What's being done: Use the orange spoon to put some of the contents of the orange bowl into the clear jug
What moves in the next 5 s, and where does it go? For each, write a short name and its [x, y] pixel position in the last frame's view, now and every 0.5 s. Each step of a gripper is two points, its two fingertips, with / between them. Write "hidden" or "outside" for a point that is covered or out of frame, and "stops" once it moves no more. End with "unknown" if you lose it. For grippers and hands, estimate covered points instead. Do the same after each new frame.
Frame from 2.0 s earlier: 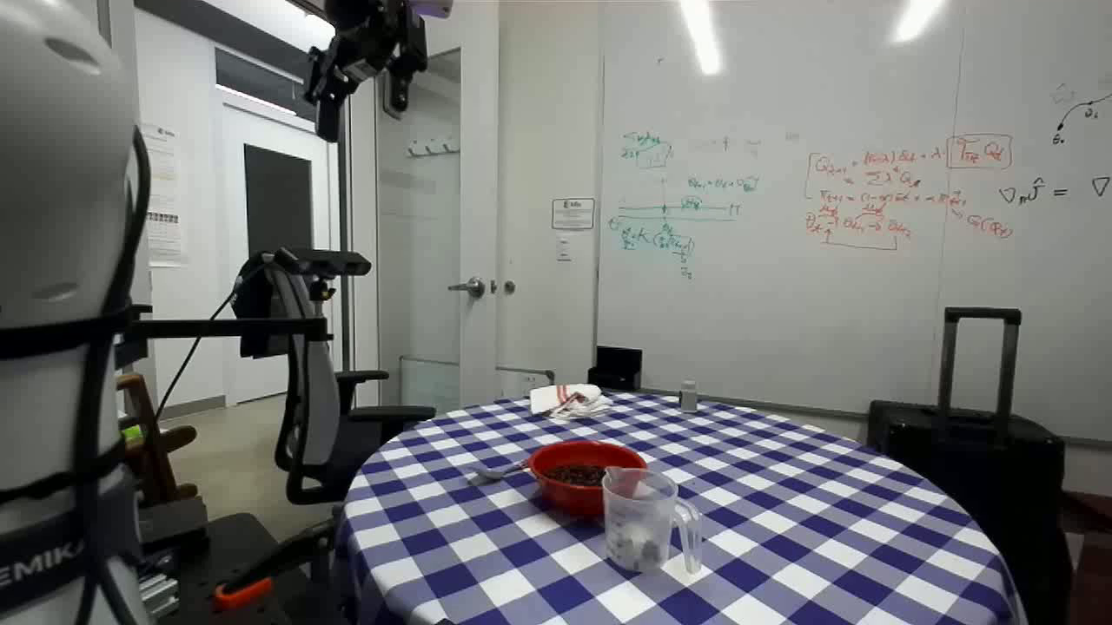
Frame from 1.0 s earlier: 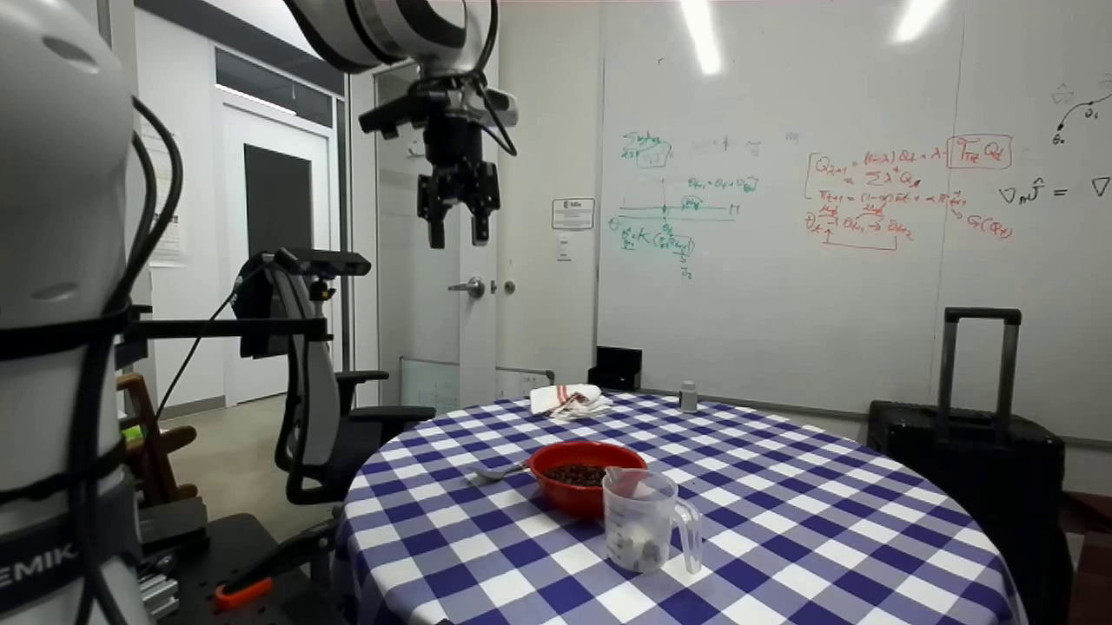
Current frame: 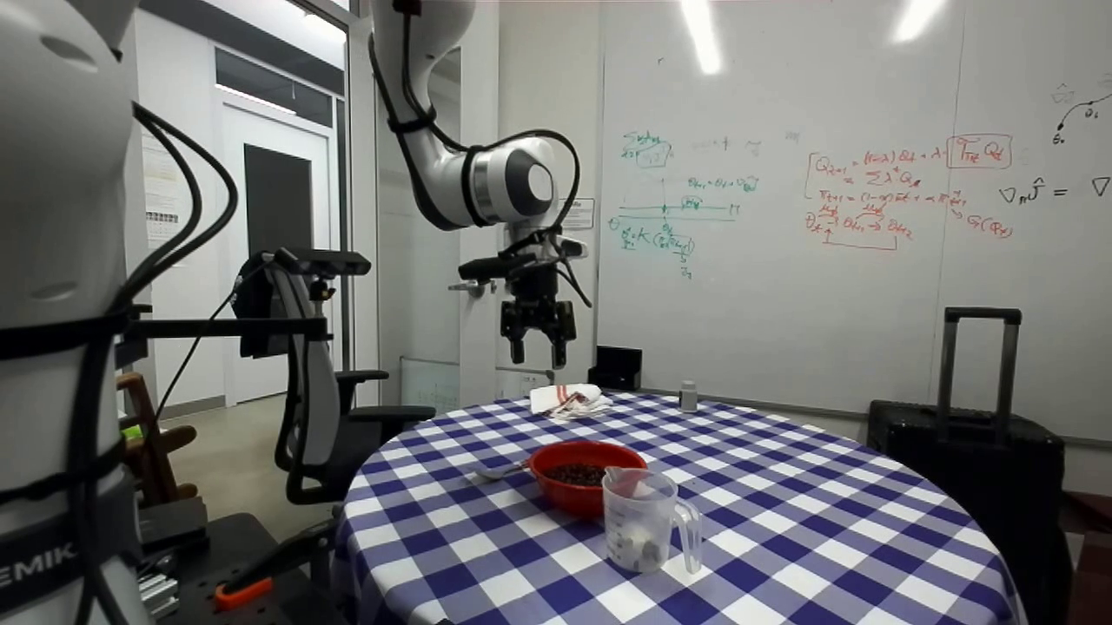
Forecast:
orange-handled metal spoon: [516, 465] [516, 465] [516, 465] [516, 465] [516, 465] [516, 465] [518, 464] [522, 420] [551, 385] [580, 387] [617, 409]
gripper: [559, 369]/[521, 364] [569, 398]/[534, 392] [567, 429]/[533, 421] [576, 443]/[544, 431] [578, 461]/[547, 447] [570, 460]/[557, 454] [565, 456]/[558, 453] [555, 407]/[547, 405] [572, 353]/[563, 352] [615, 357]/[605, 356] [659, 370]/[648, 370]

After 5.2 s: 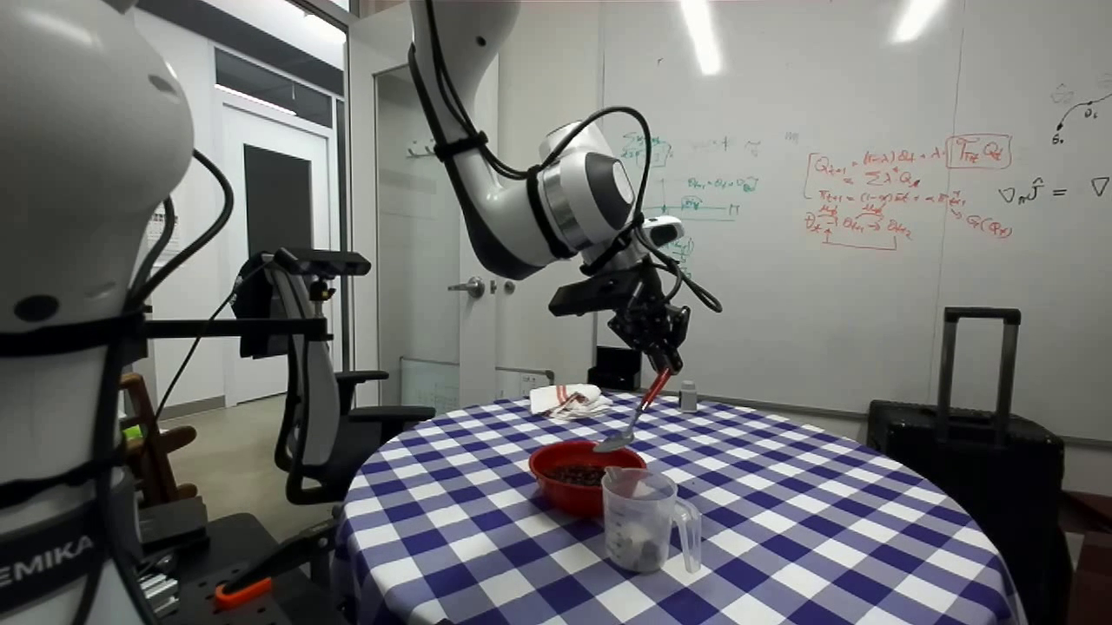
orange-handled metal spoon: [632, 417] [597, 424] [592, 438] [606, 447] [609, 453] [612, 459] [619, 464] stops
gripper: [674, 371]/[663, 371] [636, 379]/[627, 379] [633, 392]/[625, 393] [648, 393]/[640, 395] [644, 402]/[637, 405] [641, 412]/[635, 415] [659, 412]/[653, 414] [668, 425]/[662, 426] stops

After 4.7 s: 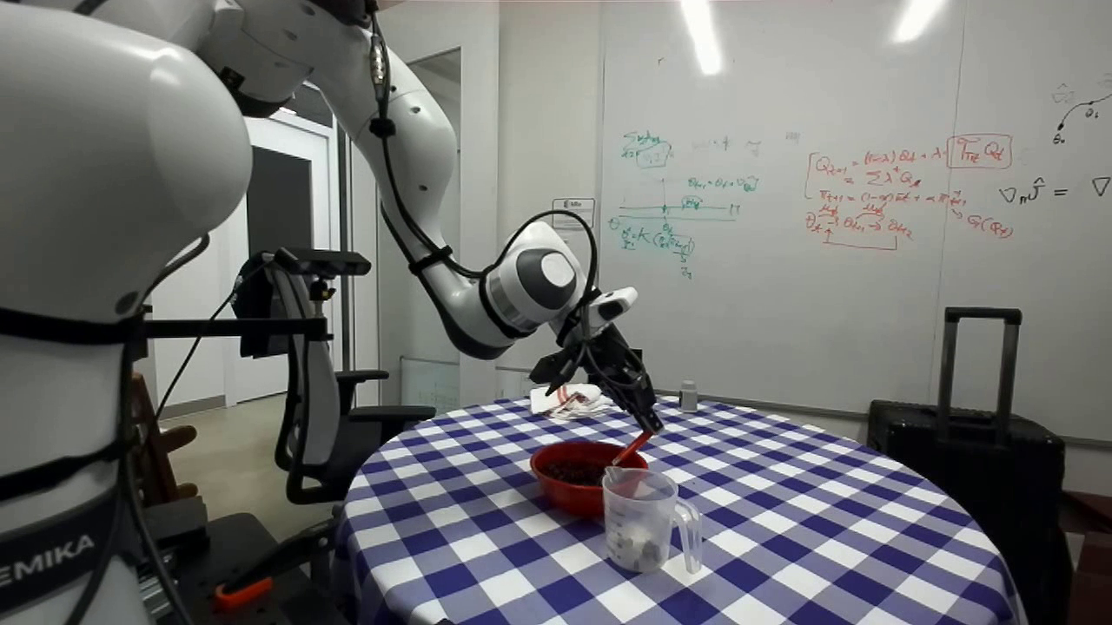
orange-handled metal spoon: [610, 469] [620, 469] [625, 464] [619, 458] [604, 448] [590, 436] [582, 418] [602, 407] [621, 399] [631, 401] [638, 409]
small portion of dark beans: [579, 477] [585, 479] [590, 479] [588, 475] [577, 466] [566, 452] [563, 432] [588, 420] [605, 413] [612, 415] [616, 425]
gripper: [656, 430]/[650, 429] [671, 429]/[664, 427] [677, 422]/[671, 421] [673, 414]/[666, 413] [656, 414]/[648, 412] [640, 403]/[630, 402] [623, 396]/[612, 395] [637, 384]/[625, 383] [664, 370]/[652, 370] [669, 376]/[656, 375] [686, 377]/[673, 376]

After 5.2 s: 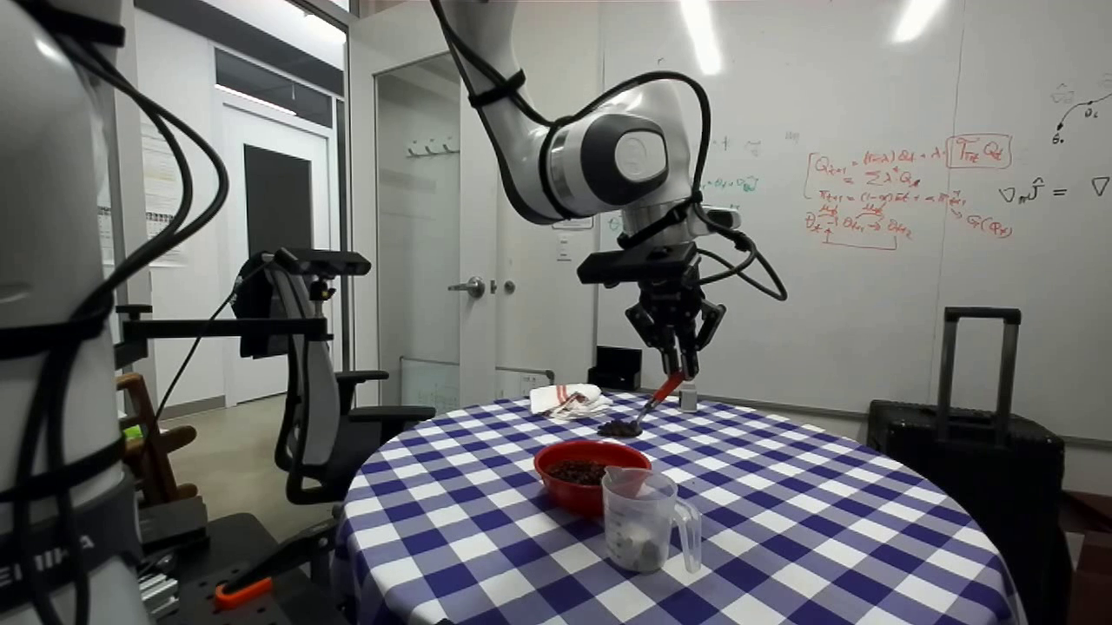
orange-handled metal spoon: [641, 411] [660, 417] [672, 422] [672, 429] [674, 436] [679, 436] [683, 436] [676, 431] [641, 418] [595, 388] [552, 375]
small portion of dark beans: [619, 429] [634, 435] [646, 443] [643, 454] [641, 478] [639, 513] [638, 549] stops
gripper: [689, 379]/[676, 377] [709, 380]/[696, 378] [728, 382]/[716, 382] [727, 387]/[716, 388] [729, 393]/[718, 395] [737, 392]/[726, 395] [735, 381]/[725, 386] [727, 379]/[717, 386] [697, 384]/[687, 388] [641, 352]/[631, 355] [591, 344]/[582, 345]

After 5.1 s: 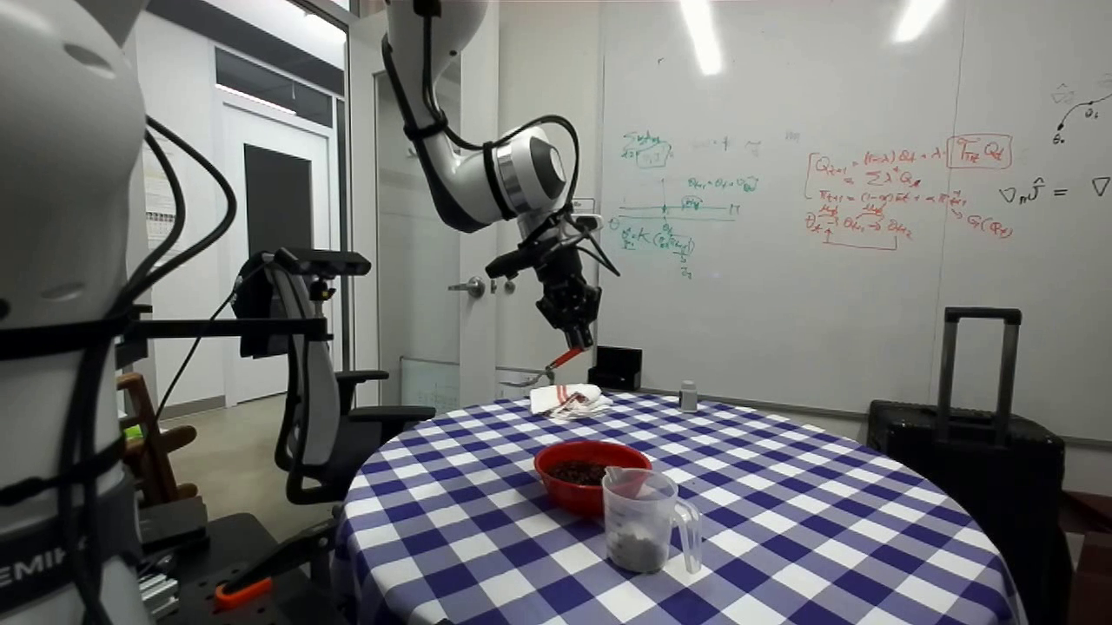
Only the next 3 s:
orange-handled metal spoon: [540, 371] [536, 404] [526, 435] [525, 459] stops
gripper: [588, 349]/[580, 350] [578, 391]/[571, 390] [570, 421]/[563, 420] [571, 450]/[564, 449] [580, 443]/[562, 439] [582, 389]/[543, 384] [538, 352]/[491, 344]

